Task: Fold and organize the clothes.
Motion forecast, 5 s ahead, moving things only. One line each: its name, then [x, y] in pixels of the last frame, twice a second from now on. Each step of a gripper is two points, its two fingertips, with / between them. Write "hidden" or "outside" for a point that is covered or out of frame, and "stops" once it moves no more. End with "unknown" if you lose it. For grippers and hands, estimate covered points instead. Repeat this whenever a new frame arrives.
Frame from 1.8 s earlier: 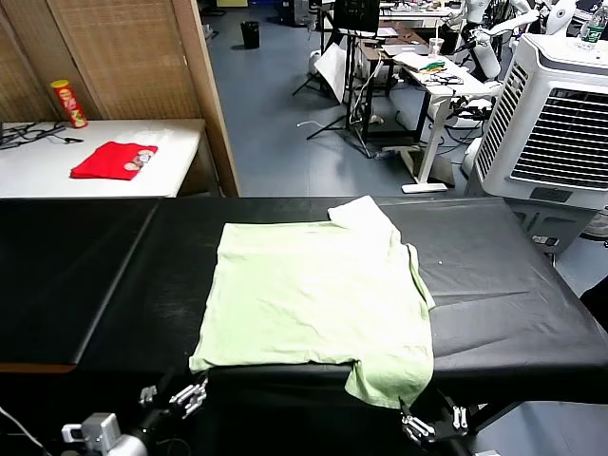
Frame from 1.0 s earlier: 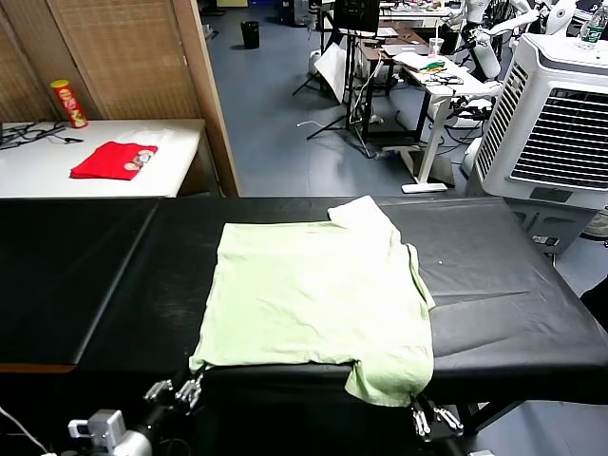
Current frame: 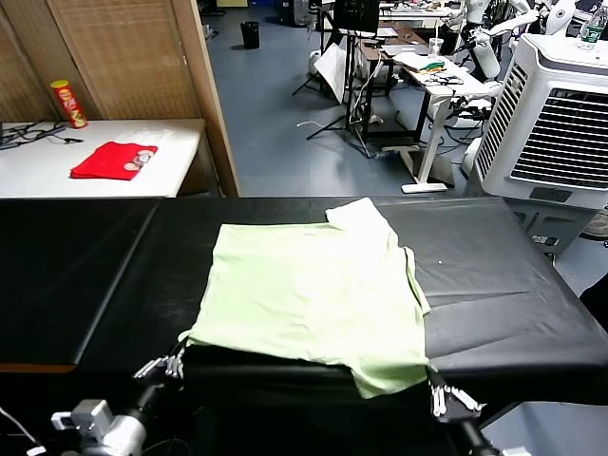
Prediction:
light green shirt: [315, 294] [314, 278] [312, 272] [312, 271] [313, 272] [314, 273] [313, 281] [312, 289] [311, 297] stops
robot's left gripper: [187, 336]/[190, 336] [194, 315]/[197, 314] [200, 306]/[203, 306] [206, 298]/[210, 299] [192, 310]/[227, 314] [193, 322]/[227, 324] [210, 323]/[213, 323] [199, 332]/[202, 332] [183, 357]/[188, 358] [166, 336]/[205, 341] [198, 259]/[229, 259]
robot's right gripper: [424, 330]/[421, 330] [416, 278]/[414, 278] [407, 268]/[404, 268] [414, 271]/[399, 273] [436, 307]/[401, 313] [427, 320]/[404, 324] [418, 321]/[415, 321] [429, 343]/[426, 343] [442, 359]/[421, 362] [451, 296]/[413, 301] [416, 220]/[385, 224]

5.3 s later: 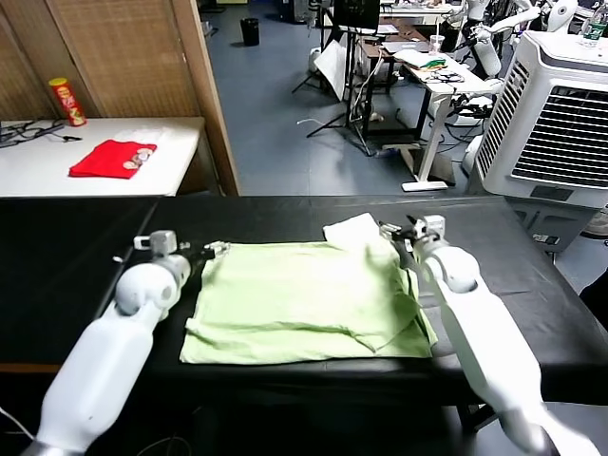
light green shirt: [310, 299] [310, 299] [309, 299] [309, 300] [309, 303] [309, 317] [307, 321] stops
robot's left gripper: [201, 241]/[230, 239] [203, 248]/[231, 245] [221, 245]/[224, 245] [214, 239]/[217, 239] [198, 267]/[201, 267] [196, 301]/[199, 301] [192, 319]/[195, 319] [170, 312]/[201, 316] [184, 290]/[217, 288] [190, 294]/[218, 291] [199, 290]/[202, 290]
robot's right gripper: [401, 211]/[373, 214] [388, 221]/[361, 224] [374, 223]/[371, 223] [386, 214]/[384, 215] [412, 252]/[409, 252] [414, 292]/[411, 292] [413, 306]/[409, 307] [441, 274]/[406, 279] [414, 266]/[383, 271] [402, 272]/[376, 276] [396, 273]/[393, 274]

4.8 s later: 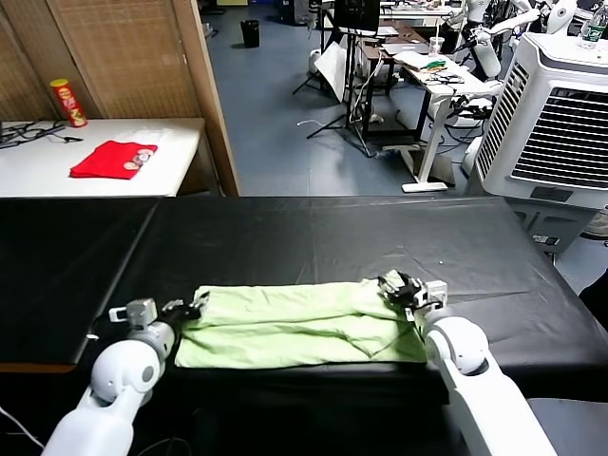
light green shirt: [306, 323] [300, 313] [297, 305] [296, 303] [297, 303] [283, 303] [262, 302] [268, 301] [273, 301] stops
robot's left gripper: [196, 295]/[211, 293] [197, 282]/[200, 282] [182, 266]/[197, 266] [168, 285]/[202, 282] [184, 309]/[209, 306] [195, 306]/[199, 306] [117, 284]/[121, 284] [195, 290]/[199, 291] [290, 286]/[293, 286] [299, 283]/[314, 283] [255, 275]/[288, 273]
robot's right gripper: [396, 274]/[384, 276] [389, 265]/[385, 265] [407, 258]/[380, 262] [413, 270]/[379, 276] [415, 276]/[380, 282] [414, 277]/[379, 284] [414, 280]/[379, 286] [427, 291]/[391, 296] [432, 298]/[396, 302] [419, 294]/[384, 300] [363, 282]/[331, 294]

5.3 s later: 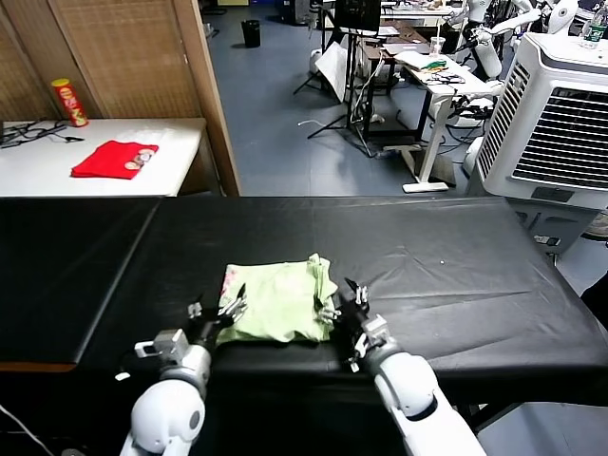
light green shirt: [277, 300] [280, 298] [280, 298] [270, 298] [203, 293] [151, 284] [198, 286] [240, 292] [265, 299] [277, 301] [279, 299]
robot's left gripper: [215, 291]/[249, 287] [206, 301]/[237, 293] [222, 310]/[244, 298] [228, 300]/[231, 298] [164, 283]/[167, 283] [98, 242]/[103, 243] [215, 255]/[219, 256] [288, 276]/[310, 282] [242, 272]/[279, 283] [223, 289]/[260, 296] [221, 295]/[258, 302]
robot's right gripper: [344, 280]/[314, 296] [348, 269]/[316, 280] [357, 263]/[323, 273] [366, 266]/[332, 275] [381, 277]/[346, 285] [383, 282]/[348, 289] [409, 291]/[372, 296] [396, 292]/[362, 296] [344, 295]/[314, 296] [333, 291]/[307, 284] [323, 274]/[320, 273]

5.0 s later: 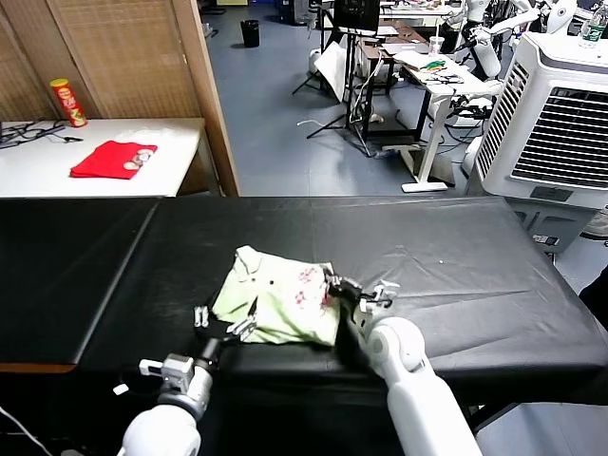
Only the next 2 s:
light green shirt: [279, 299] [294, 283] stops
robot's left gripper: [221, 295]/[258, 302] [219, 299]/[256, 305] [212, 305]/[249, 312] [191, 325]/[231, 332] [175, 359]/[215, 365]
robot's right gripper: [323, 274]/[320, 273] [340, 234]/[333, 238] [392, 253]/[359, 272] [434, 331]/[393, 338] [449, 379]/[404, 382]

